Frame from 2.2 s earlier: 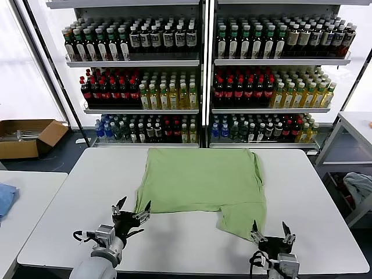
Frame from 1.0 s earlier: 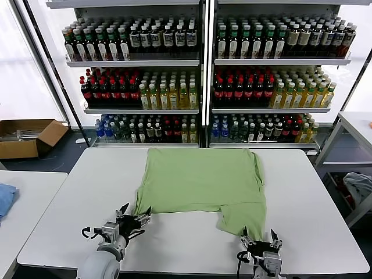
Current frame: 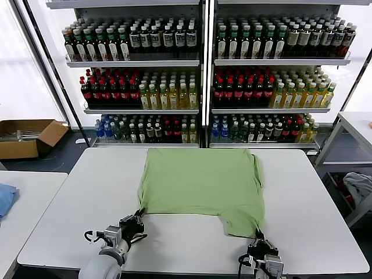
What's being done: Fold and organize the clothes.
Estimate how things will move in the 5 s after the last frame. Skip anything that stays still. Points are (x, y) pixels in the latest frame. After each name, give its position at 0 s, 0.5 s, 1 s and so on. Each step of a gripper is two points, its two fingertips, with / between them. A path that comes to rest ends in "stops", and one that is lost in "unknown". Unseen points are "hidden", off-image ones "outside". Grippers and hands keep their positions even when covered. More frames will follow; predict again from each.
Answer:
light green polo shirt: (204, 185) (204, 180) (203, 173) (202, 170) stops
robot's left gripper: (143, 210)/(144, 210) (143, 194)/(145, 194) (147, 179)/(148, 179) (146, 171)/(148, 171) (149, 171)/(150, 171) (152, 171)/(153, 171) (146, 170)/(154, 171) (136, 173)/(156, 175) (134, 176)/(154, 178) (134, 175)/(154, 177) (136, 179)/(151, 181)
robot's right gripper: (262, 220)/(260, 219) (270, 197)/(268, 197) (264, 175)/(262, 174) (258, 165)/(256, 165) (253, 165)/(251, 165) (247, 161)/(245, 162) (254, 158)/(242, 158) (273, 165)/(251, 163) (280, 181)/(258, 179) (274, 182)/(253, 180) (268, 186)/(251, 185)

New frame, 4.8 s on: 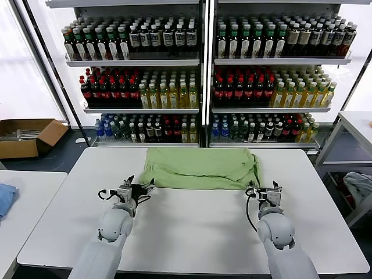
light green polo shirt: (202, 169) (202, 169) (204, 171) (205, 180) (207, 194) (207, 209) stops
robot's left gripper: (135, 176)/(153, 179) (141, 183)/(150, 184) (146, 186)/(147, 186) (140, 190)/(141, 190) (129, 210)/(130, 210) (125, 233)/(128, 234) (117, 226)/(136, 231) (122, 182)/(146, 188) (143, 164)/(163, 169) (144, 164)/(162, 168) (144, 169)/(162, 173)
robot's right gripper: (271, 183)/(250, 182) (264, 189)/(255, 188) (263, 192)/(262, 192) (272, 200)/(270, 200) (285, 228)/(283, 228) (297, 239)/(287, 237) (320, 222)/(292, 216) (294, 174)/(269, 173) (266, 159)/(246, 159) (254, 155)/(235, 156) (250, 158)/(231, 158)

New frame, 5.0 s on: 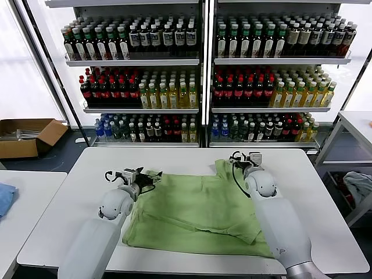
light green polo shirt: (206, 212) (206, 211) (206, 211) (205, 210) (204, 209) (203, 209) (202, 219) (202, 223) stops
robot's left gripper: (144, 169)/(162, 173) (142, 173)/(160, 176) (147, 177)/(157, 179) (153, 177)/(154, 177) (153, 169)/(154, 169) (149, 172)/(150, 173) (145, 186)/(147, 187) (143, 199)/(144, 199) (144, 204)/(145, 204) (140, 197)/(145, 199) (127, 196)/(146, 201)
robot's right gripper: (250, 158)/(231, 158) (248, 163)/(230, 163) (243, 167)/(233, 167) (241, 168)/(240, 168) (244, 155)/(243, 155) (251, 166)/(249, 165) (256, 189)/(255, 189) (261, 206)/(259, 206) (262, 214)/(260, 214) (272, 215)/(259, 214) (298, 200)/(271, 197)

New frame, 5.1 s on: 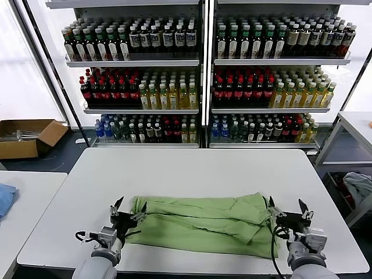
light green polo shirt: (203, 224) (203, 224) (202, 224) (189, 222) (137, 212) (110, 208) (128, 209) (135, 209) (137, 210) stops
robot's left gripper: (124, 198)/(145, 203) (123, 209)/(145, 210) (134, 212)/(142, 212) (132, 211)/(133, 211) (62, 188)/(63, 188) (67, 176)/(68, 176) (140, 189)/(141, 189) (163, 195)/(164, 195) (166, 201)/(178, 205) (160, 182)/(181, 185) (103, 185)/(125, 188)
robot's right gripper: (302, 198)/(274, 194) (301, 194)/(273, 190) (299, 192)/(270, 188) (300, 189)/(272, 186) (298, 187)/(270, 183) (302, 190)/(274, 185) (311, 196)/(282, 190) (308, 201)/(279, 195) (304, 200)/(275, 195) (294, 197)/(266, 192) (287, 194)/(260, 190)

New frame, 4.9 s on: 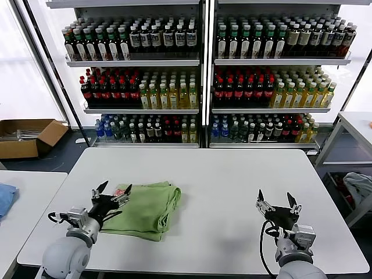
light green polo shirt: (139, 210) (139, 210) (139, 210) (138, 210) (136, 210) (111, 205) (68, 196) (103, 197) (159, 199) (180, 204) (180, 204)
robot's left gripper: (109, 182)/(131, 185) (98, 195)/(120, 197) (106, 196)/(126, 197) (112, 202)/(128, 202) (116, 203)/(121, 203) (88, 198)/(89, 198) (34, 173)/(36, 173) (120, 183)/(121, 183) (189, 192)/(191, 192) (206, 180)/(219, 183) (158, 173)/(180, 178)
robot's right gripper: (287, 194)/(260, 190) (285, 195)/(258, 192) (286, 196)/(259, 193) (286, 196)/(259, 193) (286, 195)/(259, 192) (284, 192)/(257, 190) (282, 192)/(256, 189) (293, 199)/(266, 195) (296, 210)/(269, 204) (282, 210)/(256, 205) (237, 198)/(217, 193)

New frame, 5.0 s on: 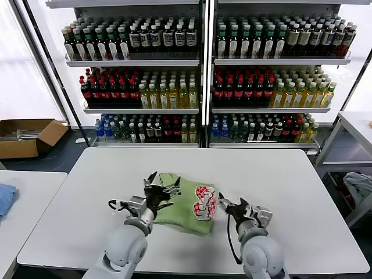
light green polo shirt: (180, 204) (180, 203) (196, 201) (213, 199) (229, 196) stops
robot's left gripper: (158, 173)/(180, 178) (131, 174)/(154, 177) (125, 176)/(148, 178) (126, 177)/(150, 179) (132, 179)/(155, 181) (127, 185)/(151, 186) (126, 189)/(150, 190) (125, 191)/(149, 192) (128, 193)/(152, 194) (134, 194)/(158, 196) (135, 197)/(158, 199)
robot's right gripper: (237, 198)/(217, 193) (216, 200)/(201, 197) (208, 202)/(205, 201) (240, 191)/(238, 191) (267, 174)/(254, 176) (242, 167)/(220, 171) (236, 170)/(215, 174) (236, 180)/(216, 183) (239, 175)/(218, 176) (254, 188)/(232, 187) (255, 198)/(233, 195)

